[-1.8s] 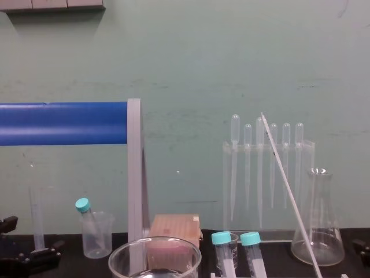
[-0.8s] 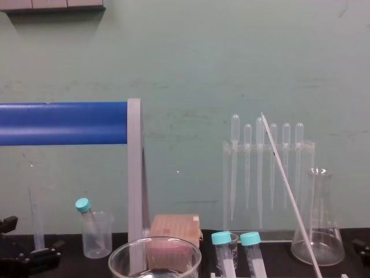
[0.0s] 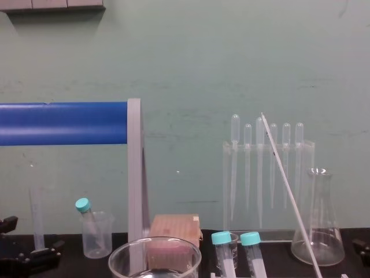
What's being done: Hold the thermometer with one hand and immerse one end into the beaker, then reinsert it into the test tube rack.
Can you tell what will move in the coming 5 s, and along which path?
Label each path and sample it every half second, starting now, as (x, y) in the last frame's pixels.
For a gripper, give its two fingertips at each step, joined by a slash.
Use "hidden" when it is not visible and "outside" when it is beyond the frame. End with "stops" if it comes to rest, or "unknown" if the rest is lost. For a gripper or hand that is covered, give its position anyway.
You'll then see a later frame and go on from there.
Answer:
right black gripper: (354, 244)/(369, 226) (354, 244)/(369, 226) (356, 231)/(369, 215) (359, 219)/(369, 205) (359, 202)/(369, 192) (355, 181)/(369, 174) (328, 168)/(352, 162) (301, 155)/(334, 151) (283, 151)/(316, 149) (266, 148)/(299, 148) (254, 141)/(287, 143)

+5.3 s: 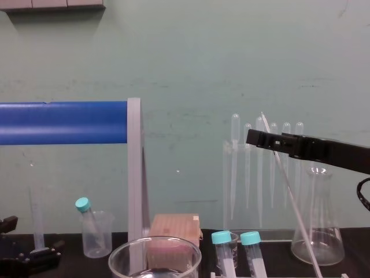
glass thermometer with red bulb: (302, 225) (302, 225) (302, 225) (302, 225) (302, 225) (302, 225) (302, 225) (302, 225) (303, 224) (302, 221) (301, 201)
right black gripper: (248, 137)/(282, 140) (245, 143)/(278, 145) (246, 148)/(280, 150) (249, 152)/(282, 153) (249, 153)/(282, 155) (249, 153)/(282, 155) (256, 153)/(276, 154) (264, 153)/(270, 154) (266, 154)/(268, 154) (266, 151)/(268, 151) (267, 130)/(270, 130)

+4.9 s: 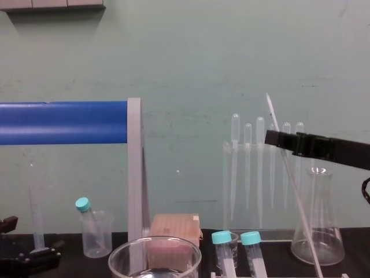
glass thermometer with red bulb: (301, 208) (304, 173) (295, 136) (264, 97) (217, 78) (182, 91) (151, 107) (136, 141) (136, 168) (136, 180) (135, 192)
right black gripper: (266, 137)/(269, 138) (273, 98)/(276, 100) (271, 59)/(274, 61) (245, 20)/(248, 23) (198, 0)/(201, 0) (159, 2)/(162, 4) (124, 12)/(127, 14) (107, 52)/(110, 53) (105, 91)/(108, 90) (103, 106)/(107, 104) (102, 120)/(106, 118)

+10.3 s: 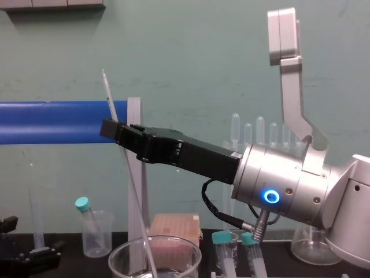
glass thermometer with red bulb: (135, 199) (135, 199) (135, 199) (135, 199) (137, 177) (141, 139) (151, 87) (212, 48) (280, 54) (315, 93) (317, 121)
right black gripper: (102, 128)/(105, 126) (102, 128)/(105, 126) (102, 128)/(105, 126) (102, 128)/(105, 126) (106, 100)/(109, 99) (113, 54)/(116, 55) (129, 0)/(133, 0) (192, 0)/(196, 0) (261, 0)/(264, 0) (295, 12)/(298, 13) (295, 34)/(299, 35)

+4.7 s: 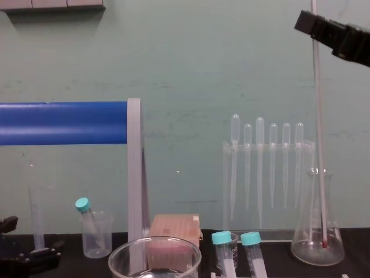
glass thermometer with red bulb: (319, 110) (316, 128) (313, 146) (310, 164) (306, 181) (305, 193) (305, 203) (305, 207) (306, 207) (302, 213) (294, 225)
right black gripper: (298, 20)/(301, 21) (293, 43)/(297, 44) (289, 67)/(293, 67) (285, 90)/(289, 90) (279, 109)/(283, 108) (277, 121)/(281, 120) (276, 131)/(280, 130) (276, 135)/(280, 134) (273, 134)/(281, 133) (267, 134)/(285, 131) (261, 134)/(288, 131)

